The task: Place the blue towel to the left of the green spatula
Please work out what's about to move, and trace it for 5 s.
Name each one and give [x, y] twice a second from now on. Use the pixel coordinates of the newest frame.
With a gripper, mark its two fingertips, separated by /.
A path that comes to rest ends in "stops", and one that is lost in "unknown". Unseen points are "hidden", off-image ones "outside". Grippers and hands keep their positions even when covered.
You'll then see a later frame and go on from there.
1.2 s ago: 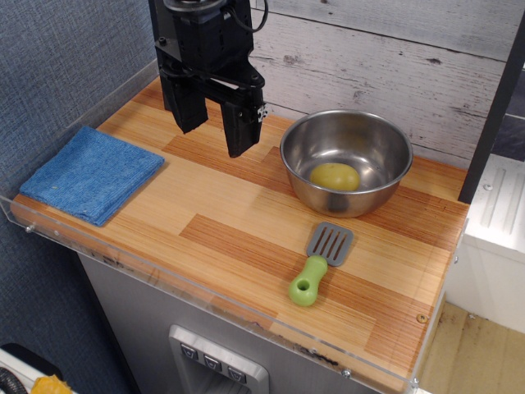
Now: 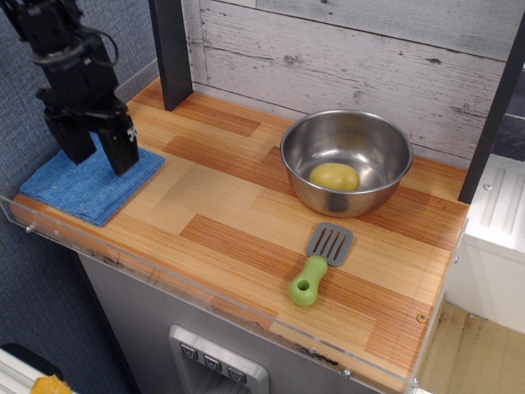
blue towel: [93, 175] [93, 175] [93, 175] [104, 179] [116, 184] [128, 188] [209, 201] [275, 233] [227, 250] stops
steel bowl: [346, 162] [346, 162] [346, 162] [346, 162] [346, 162] [346, 162] [356, 161] [377, 161] stops
yellow potato: [335, 178] [335, 178] [335, 178] [335, 178] [335, 178] [335, 178] [347, 178] [376, 178] [386, 174] stops
green-handled spatula: [321, 263] [321, 263] [321, 263] [321, 263] [321, 263] [321, 263] [326, 267] [339, 280] [346, 296] stops
black robot gripper: [80, 159]/[123, 171] [89, 157]/[126, 178] [75, 167]/[111, 188] [86, 176]/[121, 198] [96, 186]/[132, 209] [106, 195]/[142, 220] [189, 205]/[225, 234] [256, 234]/[293, 270] [194, 261]/[232, 293] [233, 199]/[272, 229] [229, 158]/[274, 190]

